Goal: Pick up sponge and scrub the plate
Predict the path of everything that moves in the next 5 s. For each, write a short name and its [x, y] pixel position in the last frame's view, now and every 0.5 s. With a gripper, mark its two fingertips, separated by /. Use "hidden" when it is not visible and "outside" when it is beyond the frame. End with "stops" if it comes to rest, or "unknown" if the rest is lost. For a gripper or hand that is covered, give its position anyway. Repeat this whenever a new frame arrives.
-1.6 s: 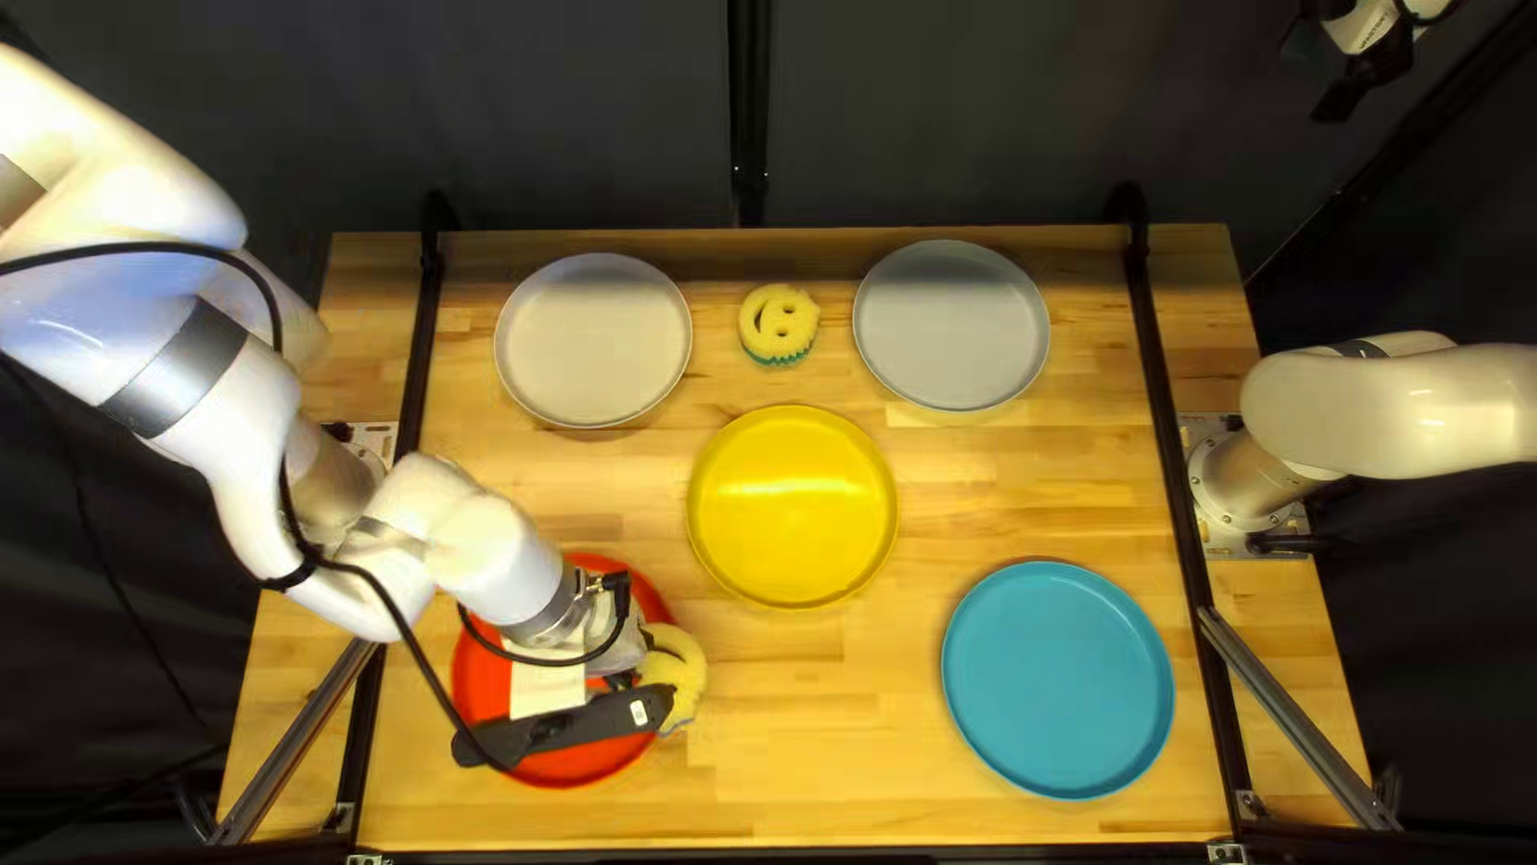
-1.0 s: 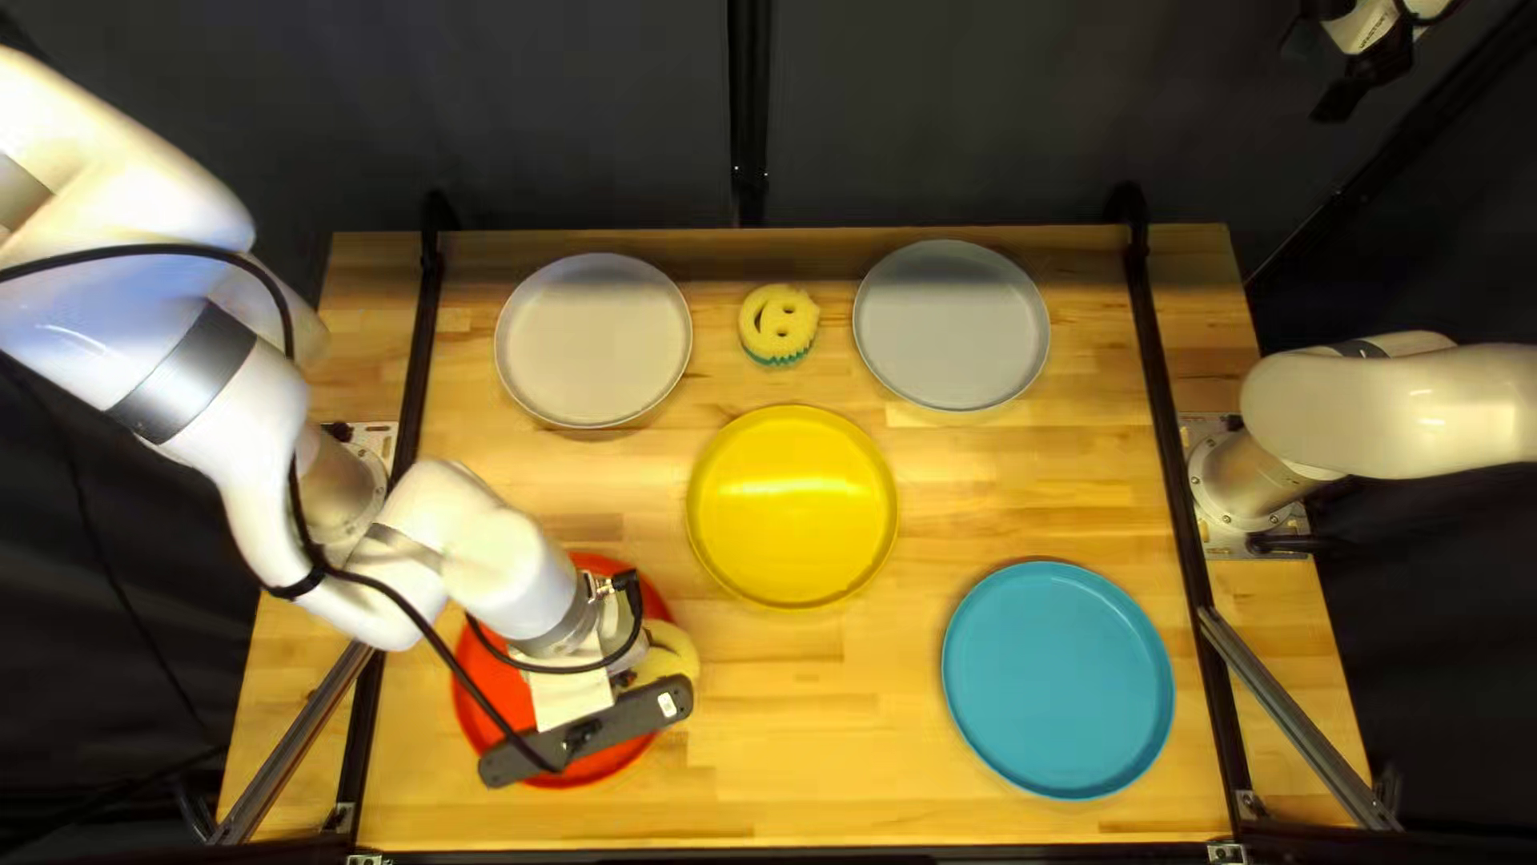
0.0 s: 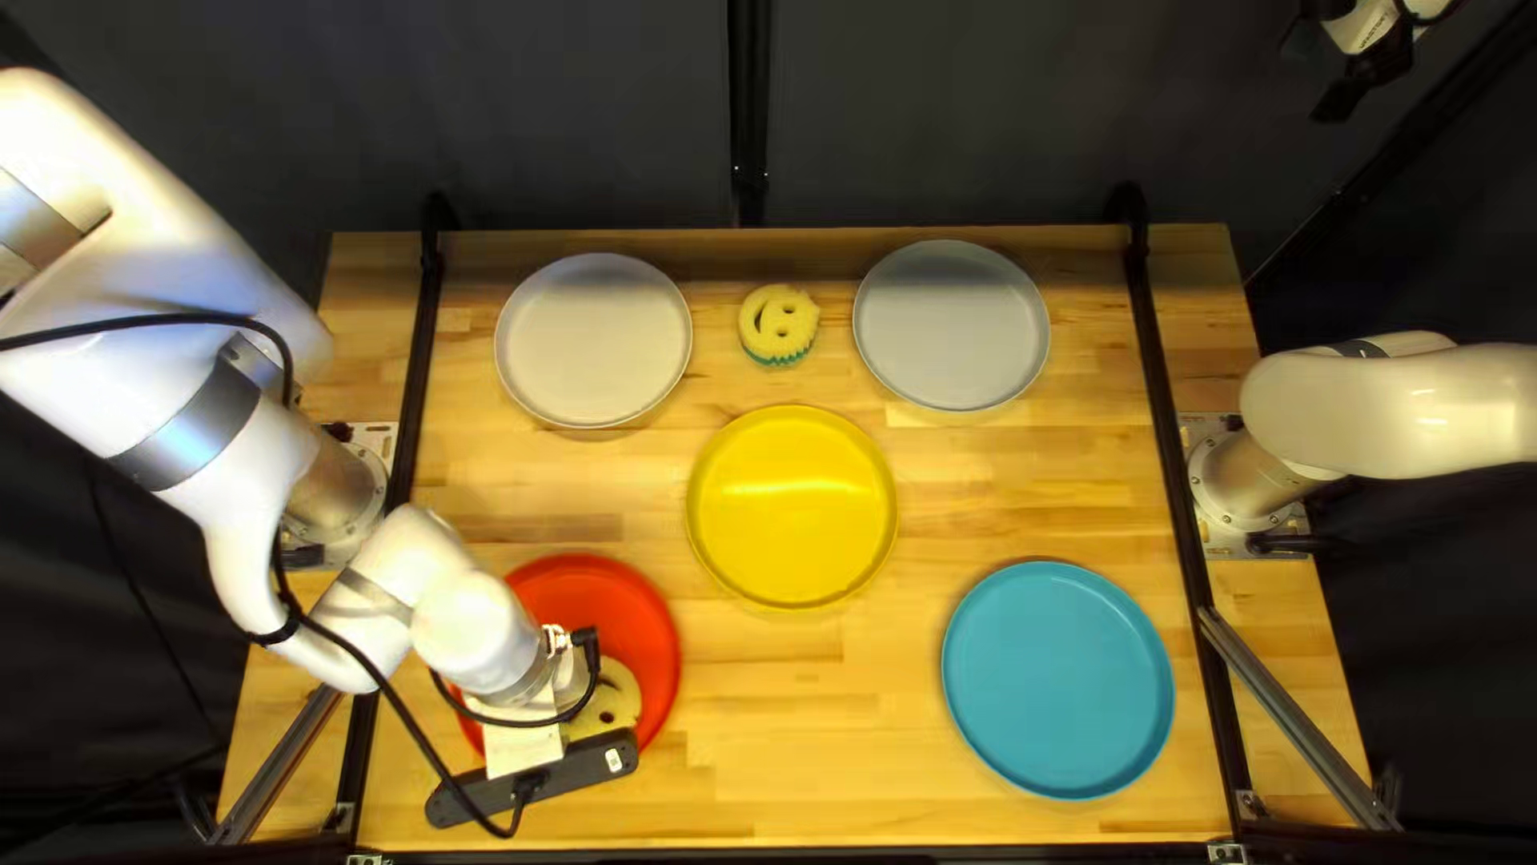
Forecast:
yellow and blue sponge: [598, 699] [586, 689] [574, 679] [565, 673] [561, 674] [557, 675] [542, 677] [546, 668] [620, 634] [615, 620] [567, 618]
robot's left gripper: [558, 705]/[558, 705] [524, 716]/[524, 716] [500, 699]/[500, 699] [560, 667]/[560, 667] [608, 657]/[608, 657] [548, 667]/[548, 667] [499, 688]/[499, 688] [505, 678]/[505, 678] [588, 638]/[588, 638] [576, 619]/[576, 619] [535, 619]/[535, 619]

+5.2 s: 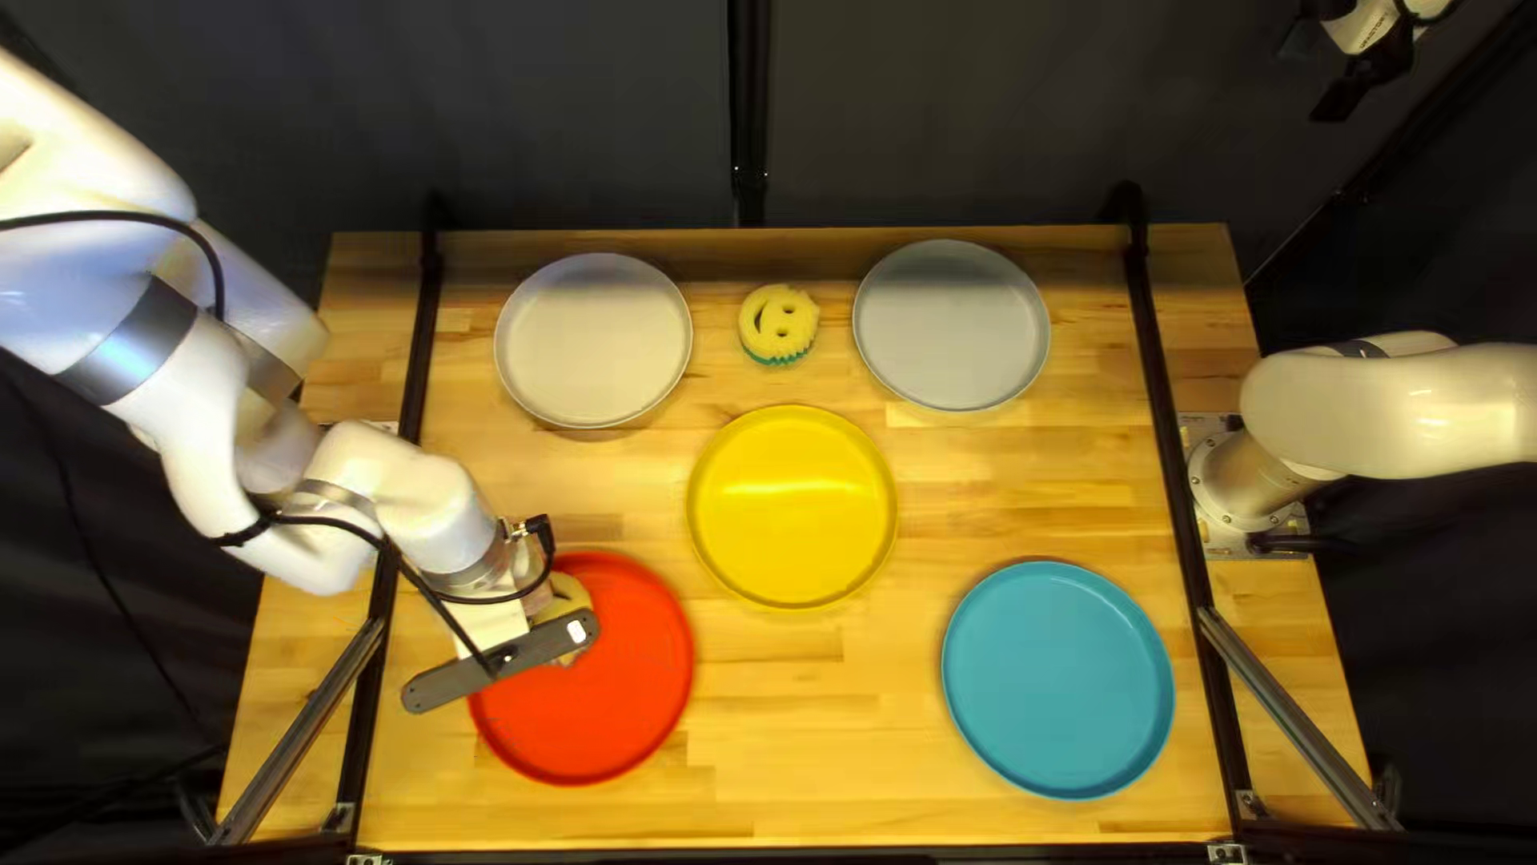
yellow and blue sponge: [548, 618] [561, 614] [607, 602] [666, 585] [687, 544] [655, 517] [611, 506] [606, 435] [618, 389] stops
red plate: [581, 668] [575, 665] [578, 655] [594, 643] [605, 636] stops
robot's left gripper: [516, 623]/[516, 623] [500, 625]/[500, 625] [562, 603]/[562, 603] [639, 582]/[639, 582] [649, 570]/[649, 570] [651, 519]/[651, 519] [581, 524]/[581, 524] [600, 445]/[600, 445] [604, 392]/[604, 392] stops

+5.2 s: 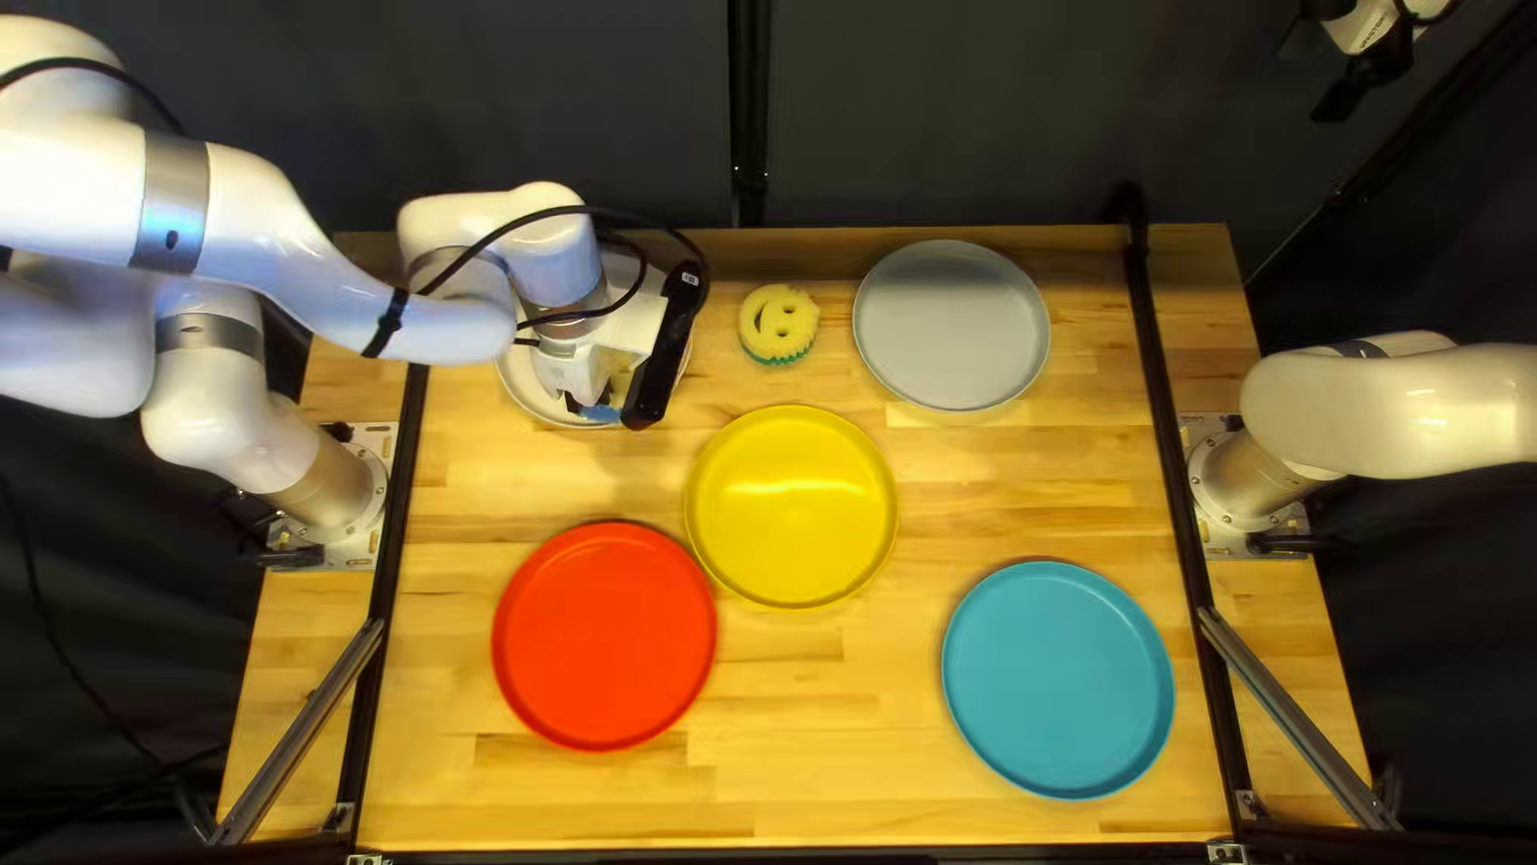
yellow and blue sponge: [605, 384] [601, 382] [620, 375] [623, 340] [636, 317] [638, 317] [624, 350] [616, 383] [615, 367] [611, 334] [610, 323]
robot's left gripper: [595, 394]/[595, 394] [591, 393]/[591, 393] [607, 391]/[607, 391] [609, 354]/[609, 354] [624, 333]/[624, 333] [631, 327]/[631, 327] [609, 363]/[609, 363] [609, 399]/[609, 399] [605, 387]/[605, 387] [590, 349]/[590, 349] [604, 334]/[604, 334]

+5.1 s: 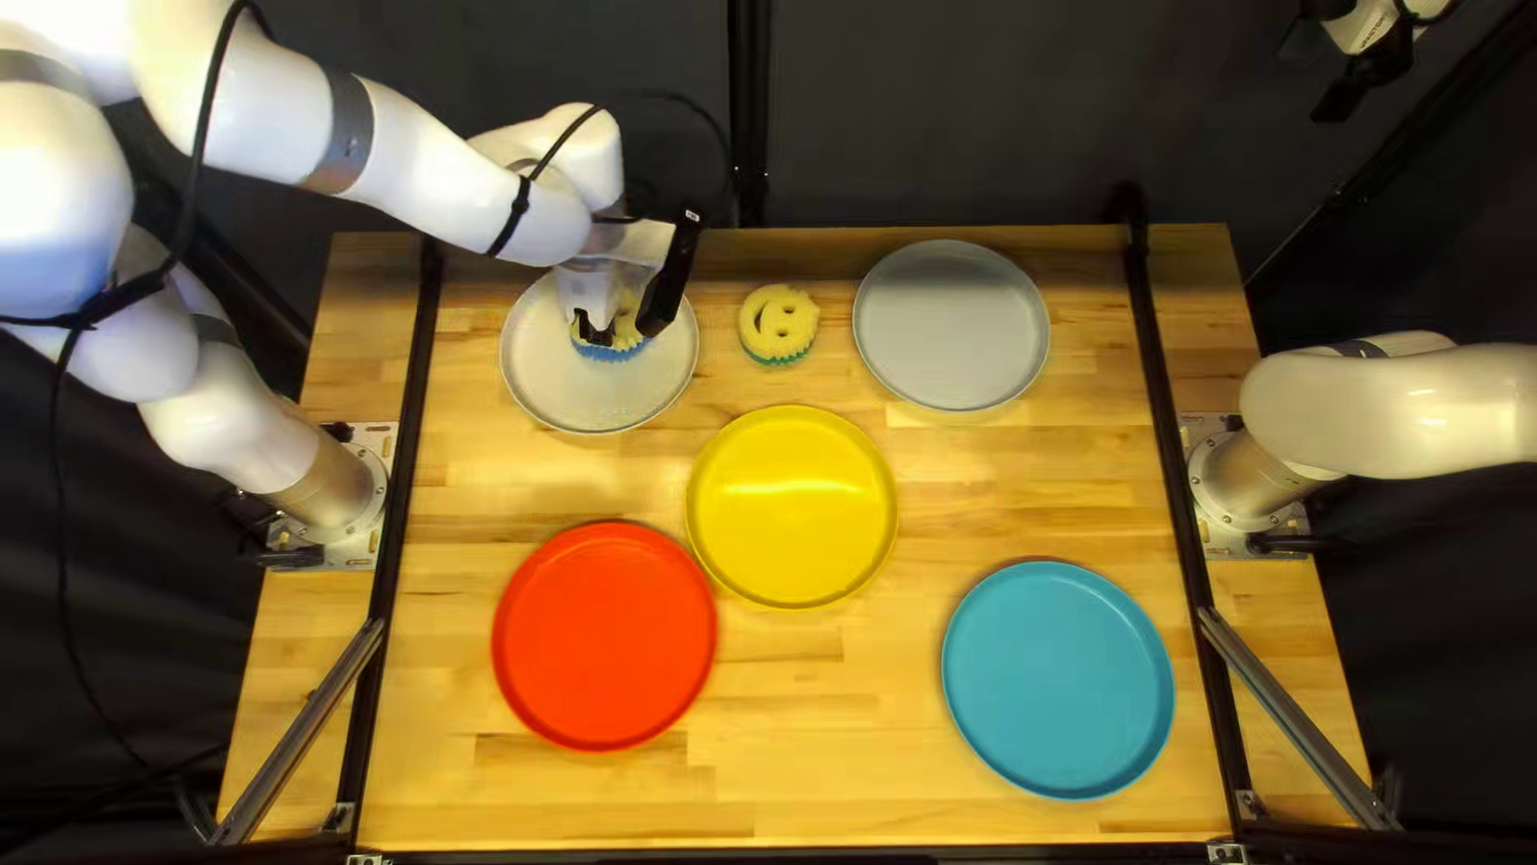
yellow and blue sponge: [610, 322] [600, 364] [594, 389] [590, 377] [586, 346] [575, 324] [562, 357] [554, 366] [547, 333] [545, 312] [556, 338]
robot's left gripper: [600, 337]/[600, 337] [583, 376]/[583, 376] [584, 408]/[584, 408] [580, 395]/[580, 395] [575, 362]/[575, 362] [564, 335]/[564, 335] [554, 371]/[554, 371] [539, 391]/[539, 391] [537, 349]/[537, 349] [530, 320]/[530, 320] [543, 351]/[543, 351]

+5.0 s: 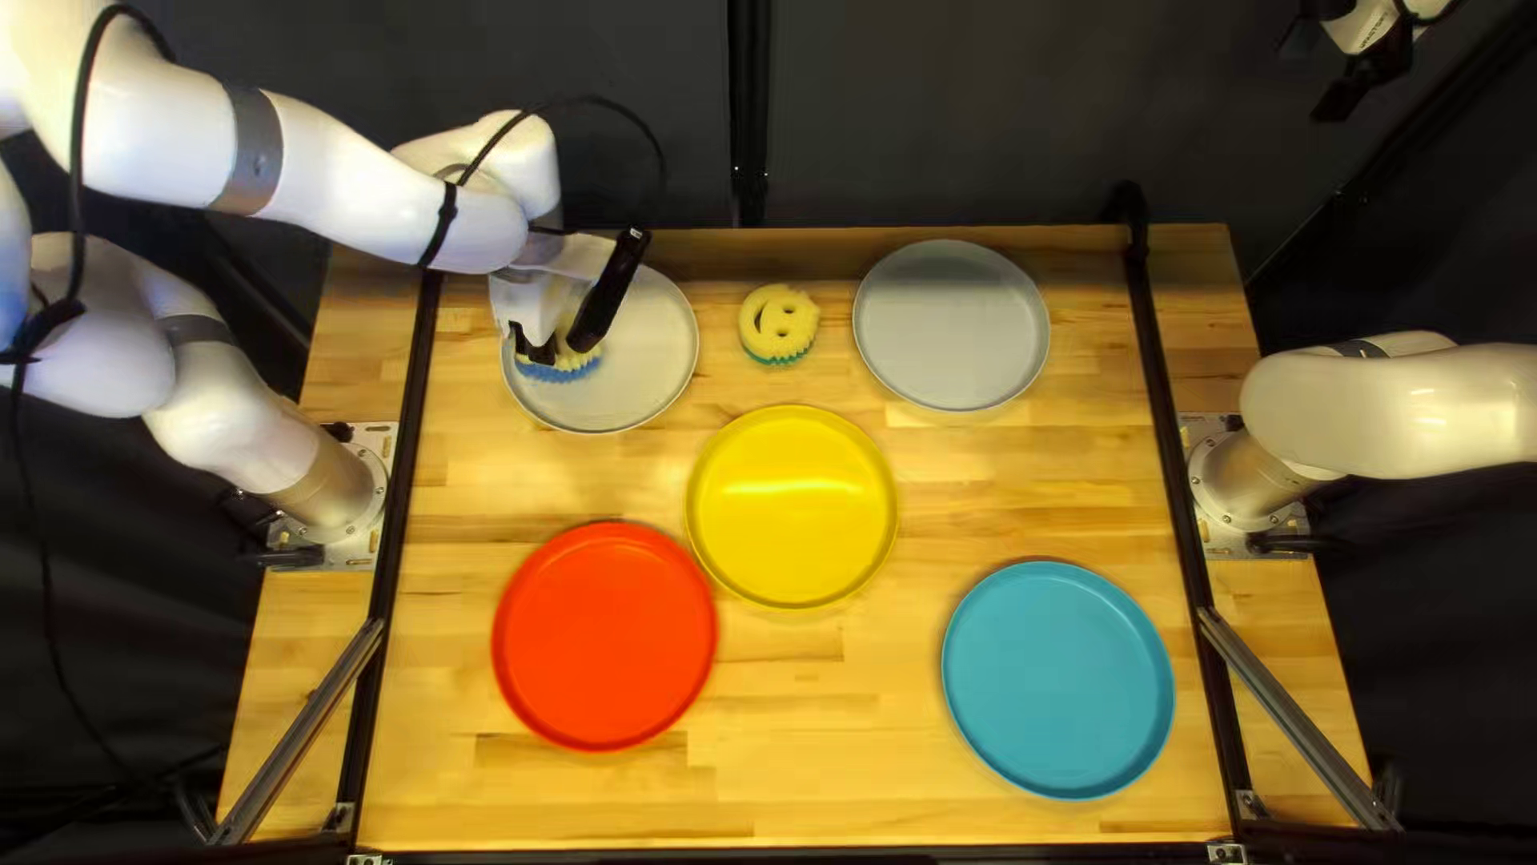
yellow and blue sponge: [557, 341] [565, 387] [567, 358] [583, 308] [624, 322] [707, 391] [729, 422] [736, 451] [733, 477] [738, 503] [748, 529]
robot's left gripper: [543, 354]/[543, 354] [545, 406]/[545, 406] [549, 371]/[549, 371] [568, 321]/[568, 321] [607, 336]/[607, 336] [675, 397]/[675, 397] [702, 431]/[702, 431] [715, 438]/[715, 438] [739, 476]/[739, 476] [713, 511]/[713, 511] [736, 540]/[736, 540]

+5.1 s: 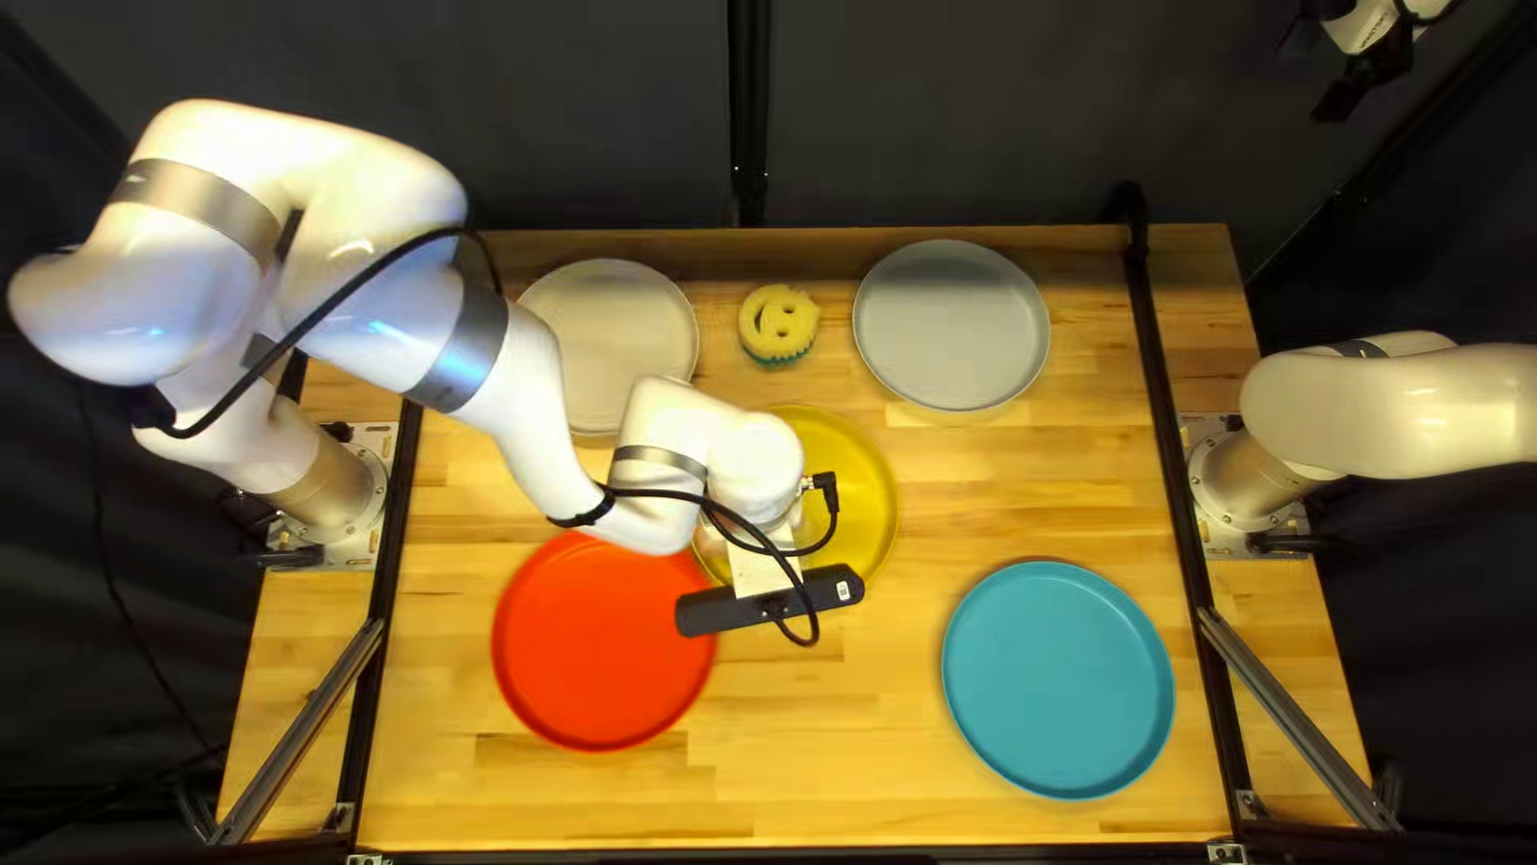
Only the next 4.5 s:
yellow and blue sponge: [749, 533] [794, 526] [809, 518] [768, 514] [722, 501] [746, 479] [786, 470] [800, 464] [767, 465] [734, 466]
robot's left gripper: [740, 539]/[740, 539] [774, 525]/[774, 525] [799, 516]/[799, 516] [755, 518]/[755, 518] [700, 517]/[700, 517] [724, 498]/[724, 498] [774, 485]/[774, 485] [797, 480]/[797, 480] [741, 489]/[741, 489] [713, 495]/[713, 495]

